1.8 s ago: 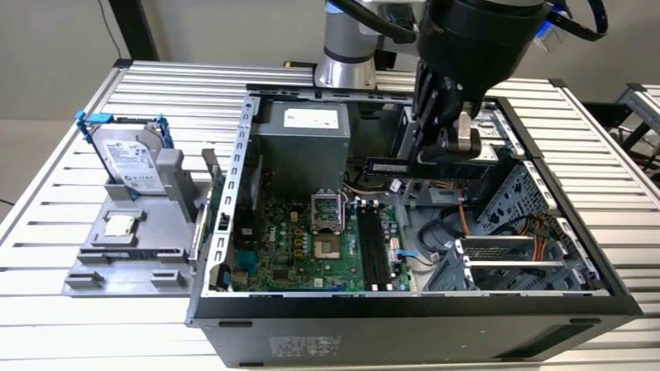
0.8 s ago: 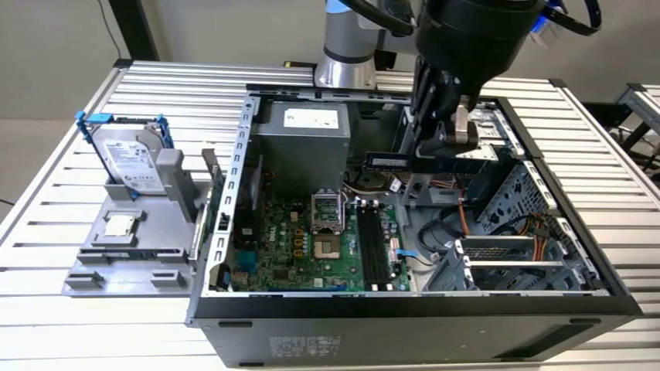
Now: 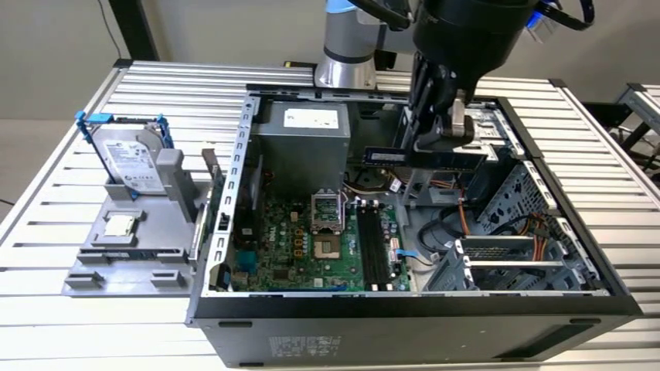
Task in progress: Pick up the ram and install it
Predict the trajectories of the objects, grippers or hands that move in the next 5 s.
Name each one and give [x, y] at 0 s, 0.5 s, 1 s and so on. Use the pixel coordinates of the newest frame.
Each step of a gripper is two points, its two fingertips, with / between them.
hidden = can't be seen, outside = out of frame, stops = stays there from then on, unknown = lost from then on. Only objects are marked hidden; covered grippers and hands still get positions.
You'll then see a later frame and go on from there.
RAM stick: [425, 159] [424, 155] [422, 151] [420, 145] [418, 139] [417, 137] stops
gripper: [413, 157]/[413, 157] [411, 153]/[411, 153] [411, 152]/[411, 152] [409, 146]/[409, 146] [407, 138]/[407, 138] [405, 132]/[405, 132] stops

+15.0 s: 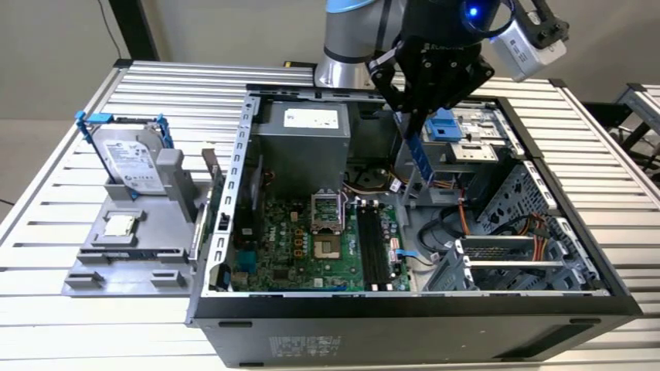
RAM stick: [415, 146] [414, 147] [414, 147] [414, 148] [414, 149] [414, 151] [414, 153] [414, 156] [414, 157] stops
gripper: [409, 134]/[409, 134] [409, 134]/[409, 134] [409, 134]/[409, 134] [409, 134]/[409, 134] [410, 135]/[410, 135] [411, 138]/[411, 138] [411, 140]/[411, 140] [411, 143]/[411, 143] [411, 144]/[411, 144] stops

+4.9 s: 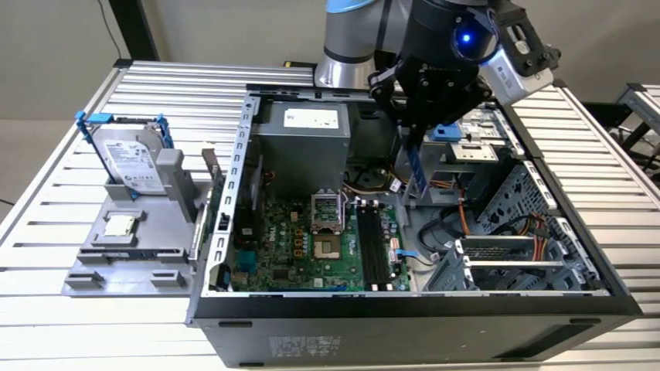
RAM stick: [412, 161] [412, 165] [411, 169] [410, 172] [410, 173] [409, 176] [408, 180] [406, 183] [405, 187] [403, 192] [402, 195]
gripper: [410, 147]/[410, 147] [409, 152]/[409, 152] [410, 157]/[410, 157] [408, 158]/[408, 158] [407, 158]/[407, 158] [406, 162]/[406, 162] [405, 165]/[405, 165] [404, 168]/[404, 168] [402, 173]/[402, 173] [400, 177]/[400, 177] [400, 182]/[400, 182]

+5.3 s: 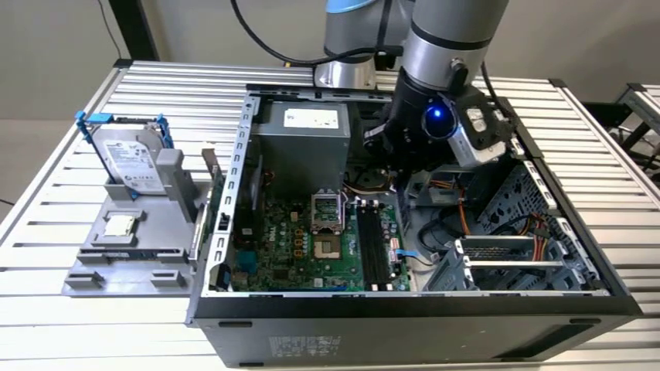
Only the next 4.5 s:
RAM stick: [401, 197] [400, 201] [398, 206] [397, 210] [396, 212] [396, 214] [396, 216] [395, 218] stops
gripper: [399, 185]/[399, 185] [398, 190]/[398, 190] [397, 196]/[397, 196] [396, 201]/[396, 201] [396, 203]/[396, 203] [395, 203]/[395, 203] [396, 207]/[396, 207] [395, 209]/[395, 209] [394, 212]/[394, 212] [392, 214]/[392, 214]

